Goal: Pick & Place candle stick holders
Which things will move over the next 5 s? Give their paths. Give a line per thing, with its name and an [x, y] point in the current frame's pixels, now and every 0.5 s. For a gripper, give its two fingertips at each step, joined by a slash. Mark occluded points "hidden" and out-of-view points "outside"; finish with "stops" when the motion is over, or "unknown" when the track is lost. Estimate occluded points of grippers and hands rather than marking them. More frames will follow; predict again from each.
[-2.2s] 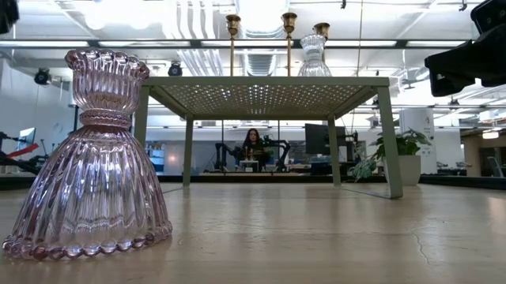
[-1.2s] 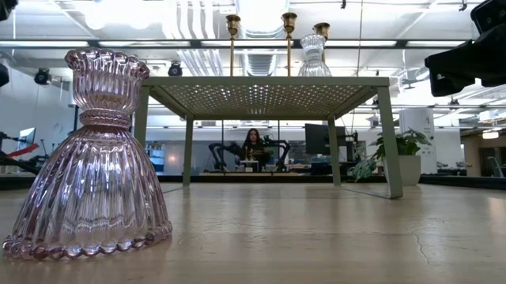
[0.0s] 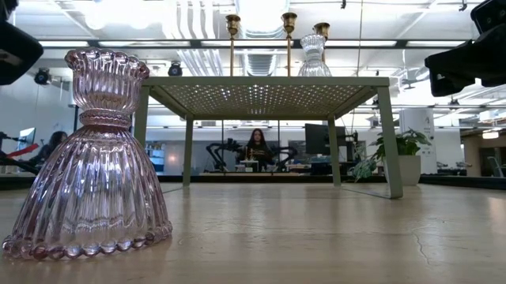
short brass candlestick holder: hidden [64, 57] [152, 16] [180, 36] [196, 47] [194, 50] [195, 58] [199, 60] stops
robot's left gripper: outside [79, 9]/[77, 7] outside [183, 26]/[183, 25] [200, 49]/[199, 49] [197, 53]/[197, 52] [198, 62]/[198, 61] [202, 65]/[202, 65] [200, 70]/[199, 67] [190, 74]/[189, 71] [168, 53]/[170, 50]

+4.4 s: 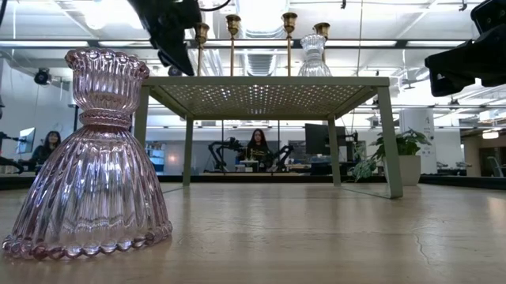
robot's left gripper: [192, 75]/[192, 71] [174, 57]/[174, 54] [146, 61]/[151, 62] [127, 93]/[133, 95] [133, 113]/[140, 112] [131, 129]/[139, 129] [133, 135]/[148, 135] [134, 142]/[148, 144] [147, 143]/[148, 143] [151, 106]/[152, 106] [149, 50]/[149, 50]

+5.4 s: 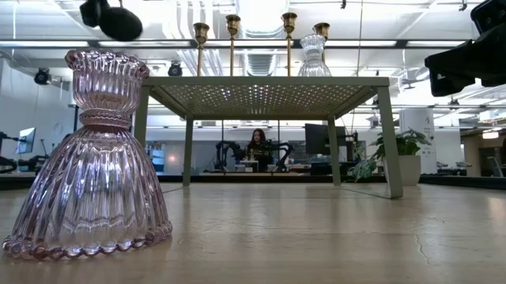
tall brass candlestick holder: [120, 9] [144, 7] [167, 4] [196, 5] [238, 24] [247, 41] [247, 37] [250, 27] [254, 16] [258, 6] [258, 15]
robot's left gripper: outside outside outside outside [247, 15]/[249, 14] [254, 37]/[255, 37] [255, 30]/[256, 29] outside outside outside [257, 3]/[259, 2]

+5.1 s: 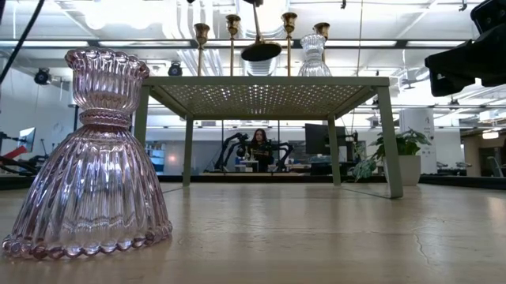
tall brass candlestick holder: [258, 17] [268, 32] [266, 37] [262, 41] [258, 45] [258, 48] stops
robot's left gripper: [257, 4]/[258, 4] [268, 25]/[269, 24] [266, 32]/[267, 31] [255, 39]/[256, 39] [259, 48]/[260, 47] [259, 54]/[260, 54] [260, 57]/[262, 57] [260, 59]/[261, 58] [261, 60]/[262, 60] [260, 61]/[263, 61] [257, 62]/[264, 61]

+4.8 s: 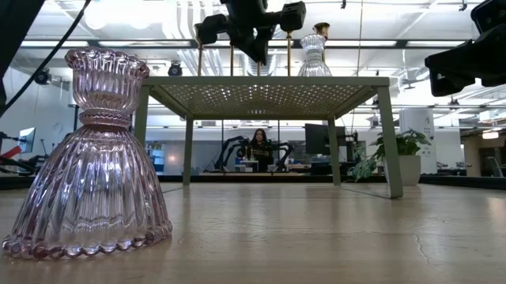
robot's left gripper: [259, 62]/[262, 61] [255, 62]/[266, 61] [254, 63]/[270, 61] [256, 61]/[272, 58] [249, 60]/[265, 57] [248, 47]/[264, 43] [246, 22]/[263, 13] outside [153, 6]/outside [97, 76]/[120, 74] [99, 97]/[118, 94]

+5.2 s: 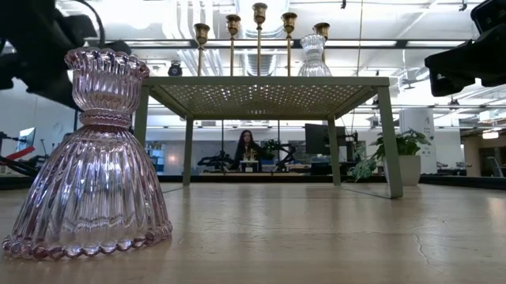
robot's left gripper: [93, 109]/[111, 107] [101, 130]/[115, 129] [102, 138]/[115, 140] [103, 151]/[117, 153] [108, 147]/[128, 155] [110, 147]/[132, 151] [104, 151]/[125, 151] [105, 148]/[126, 148] [108, 151]/[117, 152] [118, 166]/[119, 166] [132, 153]/[136, 152]

